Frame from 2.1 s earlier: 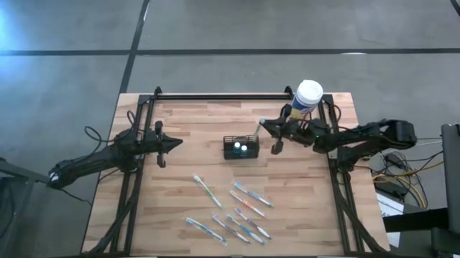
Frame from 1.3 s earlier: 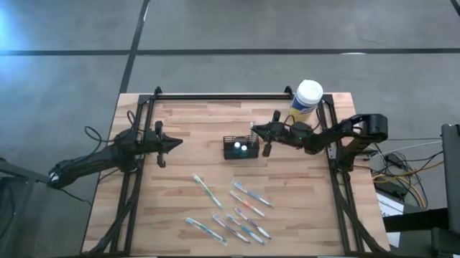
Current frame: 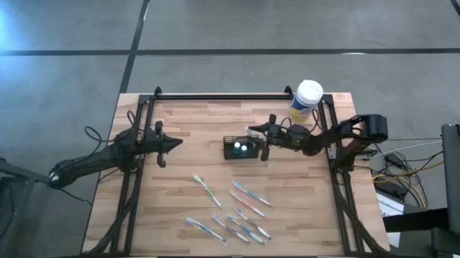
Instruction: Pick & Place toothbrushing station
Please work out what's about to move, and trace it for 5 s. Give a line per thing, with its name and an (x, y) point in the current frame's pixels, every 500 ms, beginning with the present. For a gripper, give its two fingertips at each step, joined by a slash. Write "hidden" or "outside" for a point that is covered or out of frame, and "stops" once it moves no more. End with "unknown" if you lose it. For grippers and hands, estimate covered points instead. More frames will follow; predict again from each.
green and white toothbrush: (208, 191) (208, 191) (208, 191) (208, 191) (208, 191) (208, 191) (206, 190) (203, 189) (202, 178) (227, 153) (271, 142)
robot's right gripper: (246, 136)/(248, 129) (247, 143)/(248, 134) (231, 163)/(231, 156) (213, 179)/(213, 174) (202, 192)/(202, 187) (205, 191)/(207, 183) (208, 194)/(210, 187) (208, 190)/(208, 189) (198, 184)/(198, 184) (230, 149)/(230, 148) (274, 144)/(274, 144)

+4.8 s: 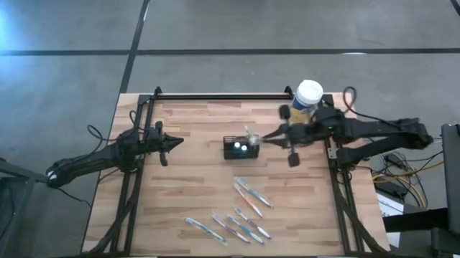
green and white toothbrush: (262, 140) (284, 145) (294, 144) (295, 142) (295, 136) (282, 132) (257, 133) (251, 133) (248, 133) stops
robot's right gripper: (262, 140)/(262, 140) (285, 149)/(285, 149) (293, 142)/(293, 142) (292, 142)/(292, 141) (292, 138)/(292, 138) (280, 130)/(280, 130) (257, 131)/(257, 131) (250, 131)/(250, 131) (247, 131)/(247, 131) (247, 134)/(247, 134) (247, 136)/(248, 136)

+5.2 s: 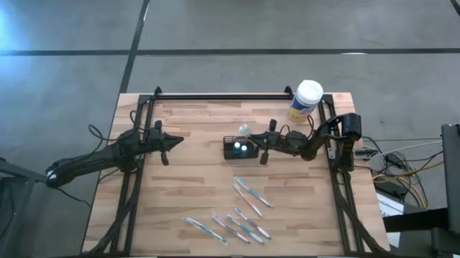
robot's right gripper: (248, 137)/(248, 137) (248, 138)/(249, 132) (246, 140)/(248, 133) (239, 137)/(243, 129) (239, 132)/(244, 126) (242, 130)/(242, 130) (251, 129)/(251, 129) (253, 132)/(253, 132) (255, 133)/(260, 127) (263, 146)/(267, 138) (266, 175)/(267, 169)

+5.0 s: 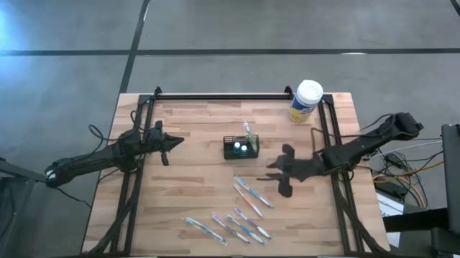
light blue and white toothbrush: (254, 192) (255, 191) (257, 190) (258, 187) (255, 178) (245, 166) (241, 157) (238, 148) (237, 144) stops
robot's left gripper: (184, 140)/(184, 140) (184, 139)/(184, 139) (184, 139)/(184, 140) (184, 140)/(184, 140) (184, 140)/(184, 140) (184, 145)/(184, 146) (194, 135)/(192, 142) (214, 137)/(212, 150) (231, 134)/(230, 147) (237, 136)/(236, 144) (236, 141)/(236, 143)
robot's right gripper: (266, 175)/(267, 169) (260, 193)/(260, 187) (256, 196)/(258, 187) (257, 188)/(258, 185) (257, 179)/(257, 178) (246, 166)/(246, 165) (237, 155)/(237, 155) (235, 144)/(235, 144) stops

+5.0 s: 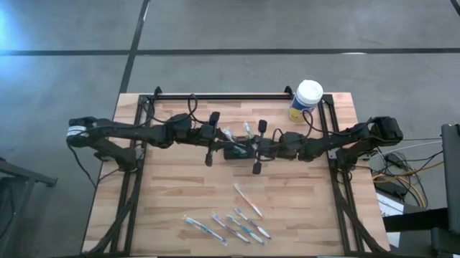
light blue and white toothbrush: (236, 143) (223, 139) (222, 136) (225, 134) (227, 133) (227, 134) (227, 137) (228, 139) stops
robot's left gripper: (236, 141)/(236, 143) (224, 137)/(224, 138) (219, 132)/(219, 133) (227, 130)/(227, 131) (228, 129)/(228, 130) (230, 132)/(230, 133) (232, 136)/(232, 137) (230, 134)/(231, 140) (227, 130)/(229, 142) (204, 128)/(206, 142) (189, 138)/(189, 143)
robot's right gripper: (235, 142)/(235, 141) (238, 145)/(240, 136) (262, 146)/(263, 142) (280, 146)/(280, 145) stops

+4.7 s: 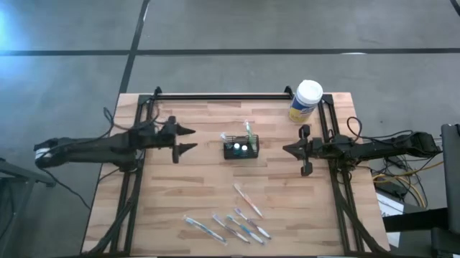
robot's left gripper: (194, 130)/(196, 143) (188, 143)/(188, 143) (188, 147)/(188, 147) stops
robot's right gripper: (283, 148)/(283, 148) (283, 148)/(283, 148) (283, 148)/(283, 148) (280, 152)/(280, 152) (261, 173)/(261, 173) (240, 210)/(240, 210) (237, 223)/(238, 221) (237, 226)/(239, 218) (238, 230)/(240, 222) (238, 226)/(239, 221) (237, 220)/(237, 220)

